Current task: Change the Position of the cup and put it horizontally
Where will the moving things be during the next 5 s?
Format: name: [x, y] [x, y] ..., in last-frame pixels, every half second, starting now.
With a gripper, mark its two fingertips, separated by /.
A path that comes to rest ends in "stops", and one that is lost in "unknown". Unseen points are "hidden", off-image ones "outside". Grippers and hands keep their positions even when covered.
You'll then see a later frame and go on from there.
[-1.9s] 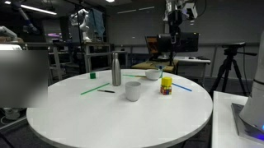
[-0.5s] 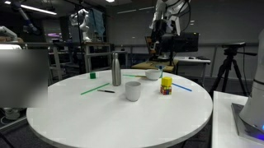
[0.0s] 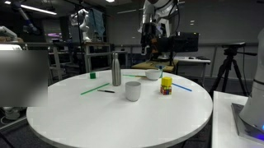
white cup: [133, 91] [133, 91] [133, 91] [133, 91] [133, 91] [133, 91] [132, 91] [130, 91] [132, 91] [145, 85] [152, 82]
gripper: [148, 60]/[144, 56] [138, 67]/[133, 65] [131, 67]/[126, 68] [129, 73]/[121, 75] [130, 82]/[120, 85] [130, 86]/[119, 90] [127, 88]/[121, 90] [125, 89]/[124, 89] [125, 88]/[124, 89] [138, 84]/[137, 84] [147, 78]/[146, 79]

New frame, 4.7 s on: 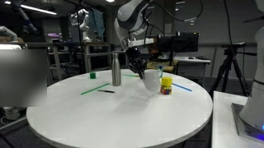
white cup: [151, 81] [153, 83] [155, 85] [154, 86] [152, 88] [150, 90] [148, 91] stops
gripper: [144, 79]/[144, 80] [148, 80]/[147, 80] [147, 84]/[146, 85] [146, 87]/[146, 88] [144, 89]/[144, 90] [142, 91]/[141, 92] [141, 93]/[140, 94] [140, 93]/[139, 94] stops

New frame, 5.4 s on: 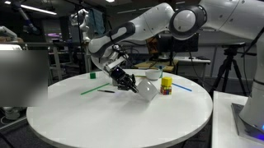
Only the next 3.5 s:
gripper: [139, 92]/[138, 93] [139, 93]/[138, 94] [139, 95]/[139, 96] [139, 96]/[138, 97] [142, 90]/[137, 96] [142, 83]/[132, 93] [138, 77]/[127, 86] [133, 67]/[121, 75]

